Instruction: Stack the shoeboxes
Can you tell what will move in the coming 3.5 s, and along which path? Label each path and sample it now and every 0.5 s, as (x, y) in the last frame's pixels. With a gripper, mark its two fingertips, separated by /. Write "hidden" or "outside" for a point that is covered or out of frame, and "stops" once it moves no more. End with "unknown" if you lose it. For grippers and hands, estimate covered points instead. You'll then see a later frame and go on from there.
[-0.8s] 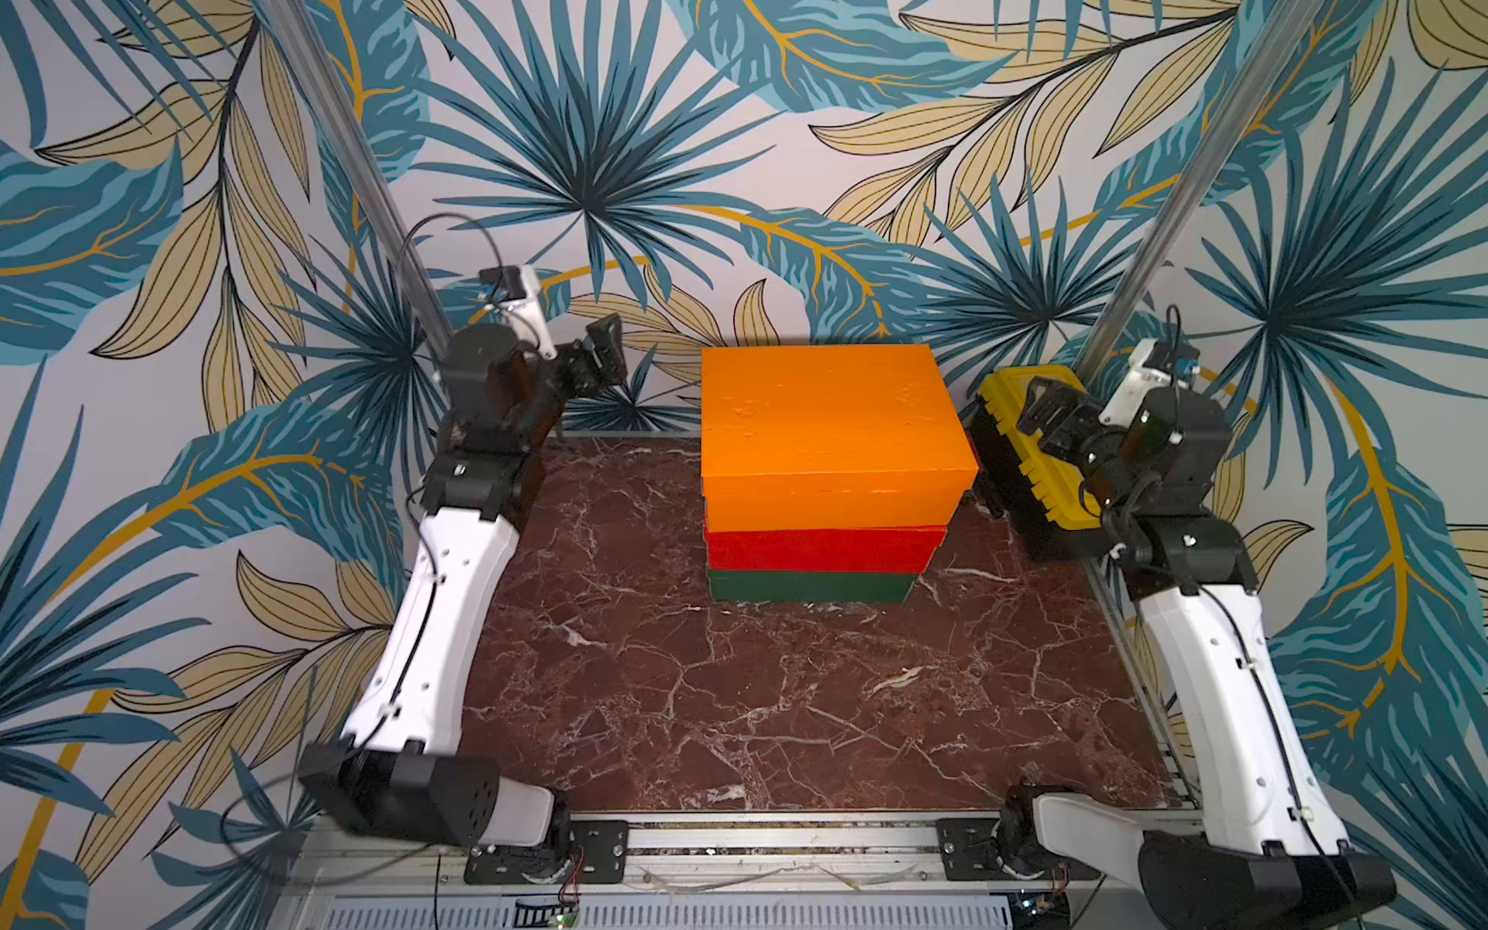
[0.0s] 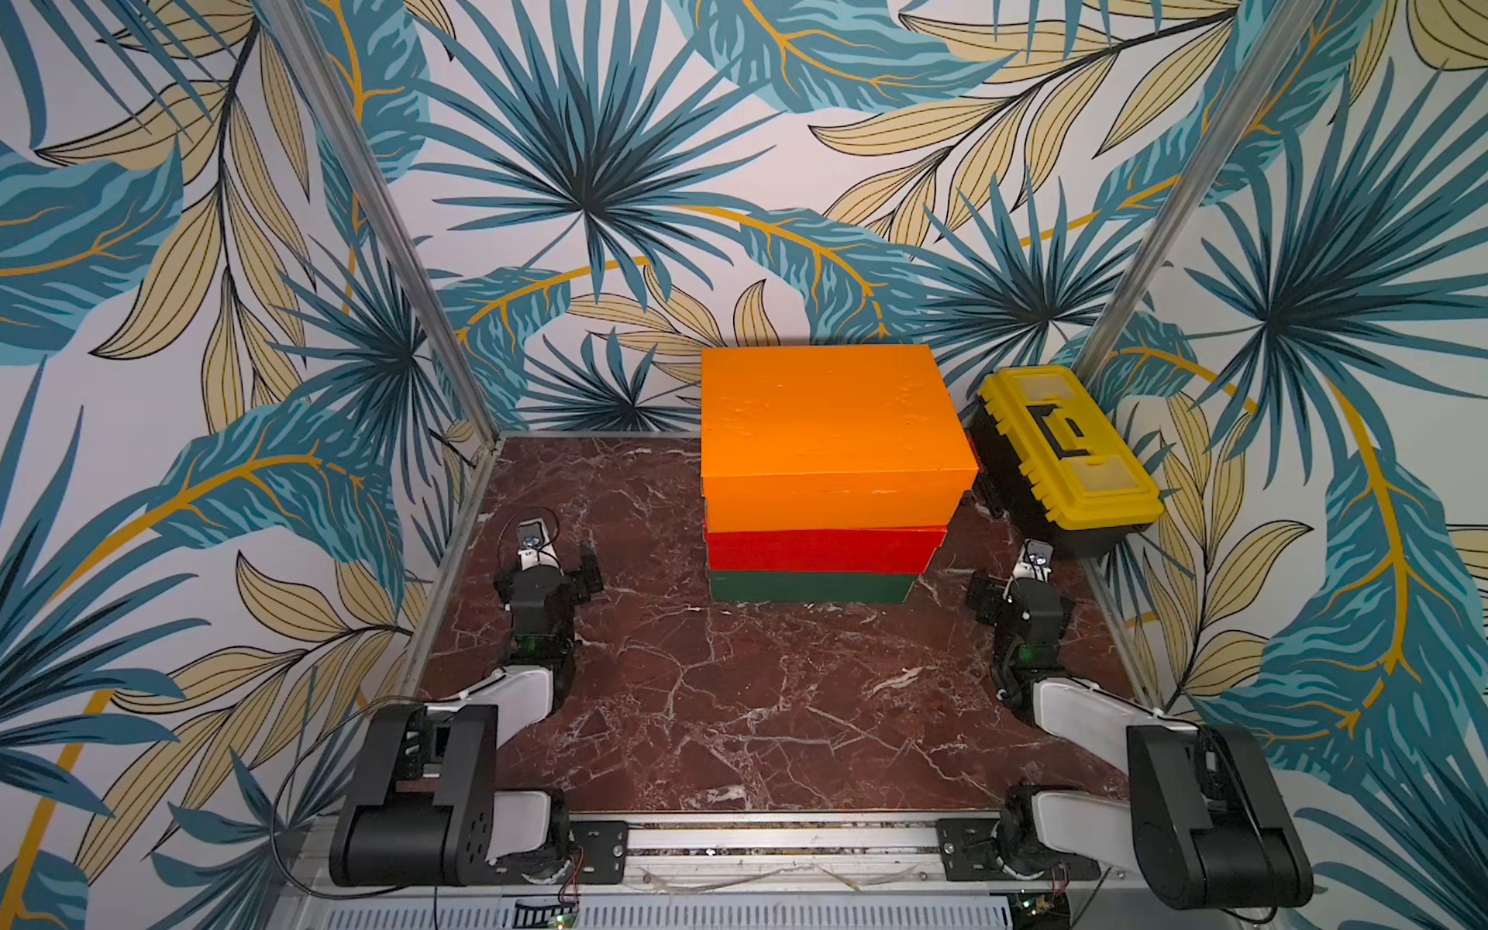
robot's right gripper: (988, 561)/(1049, 576) (960, 550)/(1023, 555) (962, 545)/(1021, 555) (964, 544)/(1022, 556) (964, 544)/(1022, 555) (964, 546)/(1022, 556) (949, 540)/(1005, 544) (950, 559)/(1008, 563)

